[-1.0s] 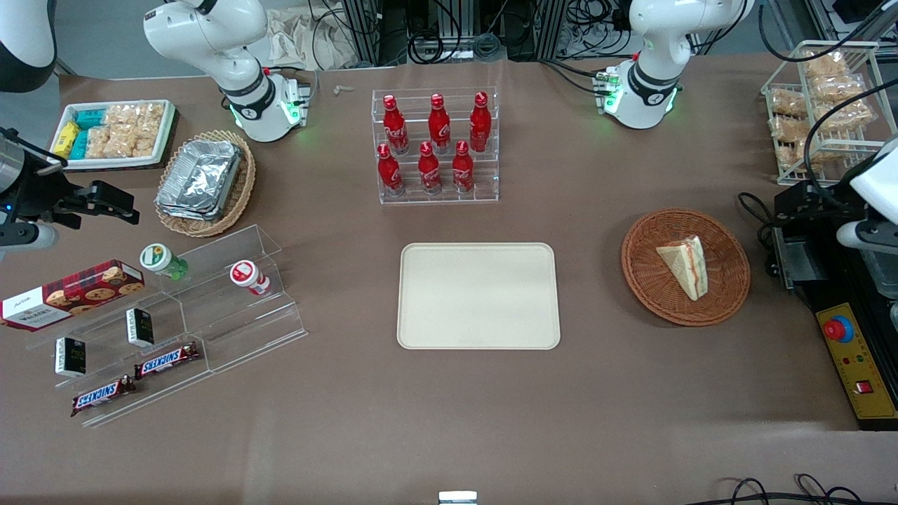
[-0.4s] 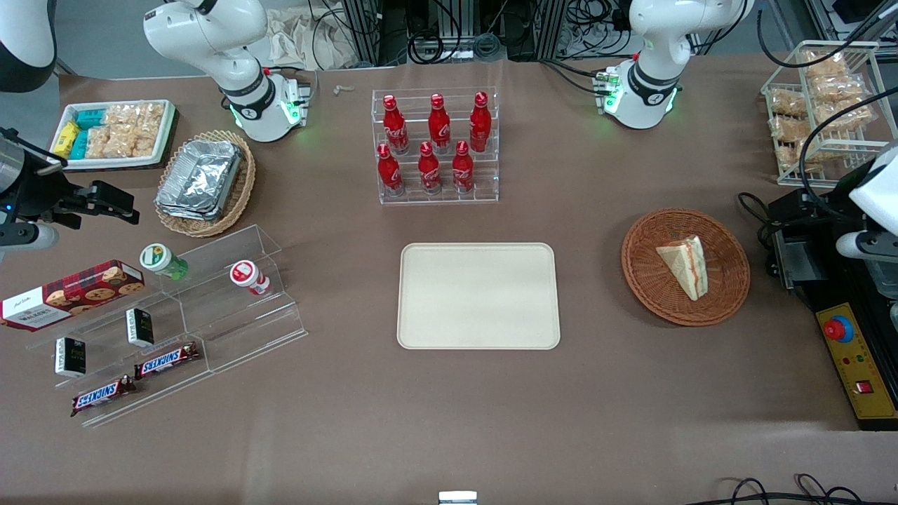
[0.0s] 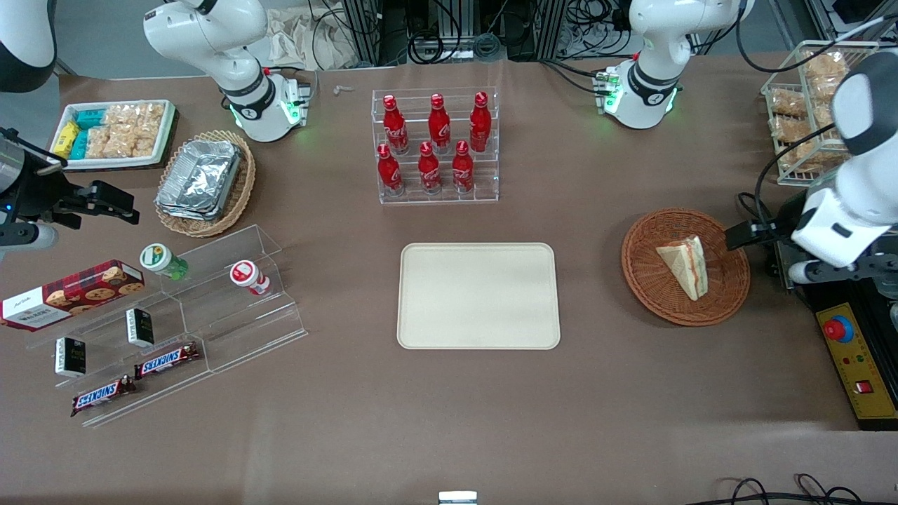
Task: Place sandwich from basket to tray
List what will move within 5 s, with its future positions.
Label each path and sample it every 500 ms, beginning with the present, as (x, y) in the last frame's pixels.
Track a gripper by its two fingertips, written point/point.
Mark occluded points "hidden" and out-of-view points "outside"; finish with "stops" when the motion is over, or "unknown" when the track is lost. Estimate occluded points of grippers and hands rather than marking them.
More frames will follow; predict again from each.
triangular sandwich: (685, 265) (685, 265) (685, 265) (685, 265) (685, 267) (689, 267) (699, 248) (673, 224) (564, 276) (542, 307) (532, 306)
gripper: (729, 247)/(779, 241) (697, 265)/(732, 245) (681, 264)/(711, 244) (674, 269)/(702, 250) (674, 271)/(693, 258) (684, 270)/(692, 264) (707, 241)/(714, 237) (673, 217)/(682, 214) (559, 264)/(566, 262) (536, 296)/(542, 295) (526, 298)/(542, 296)

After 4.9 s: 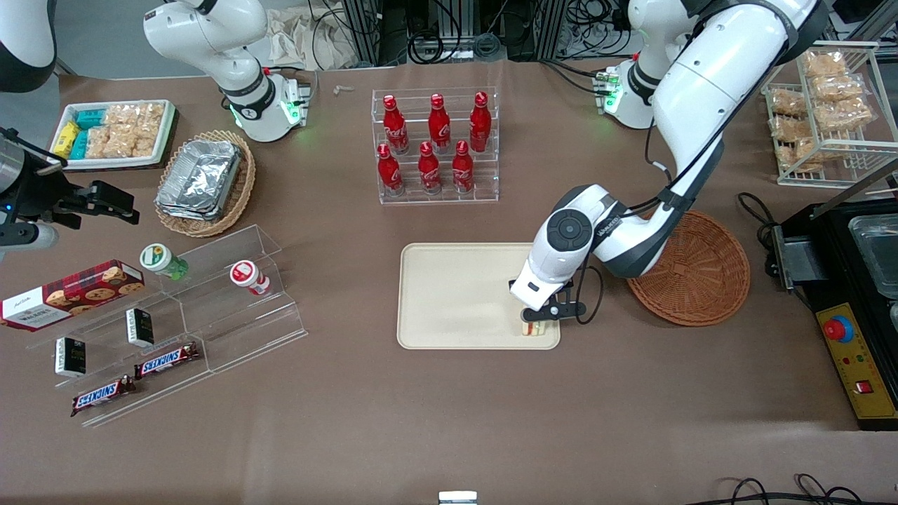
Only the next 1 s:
gripper: (528, 298)/(539, 297) (516, 302)/(553, 297) (555, 309)/(596, 296)

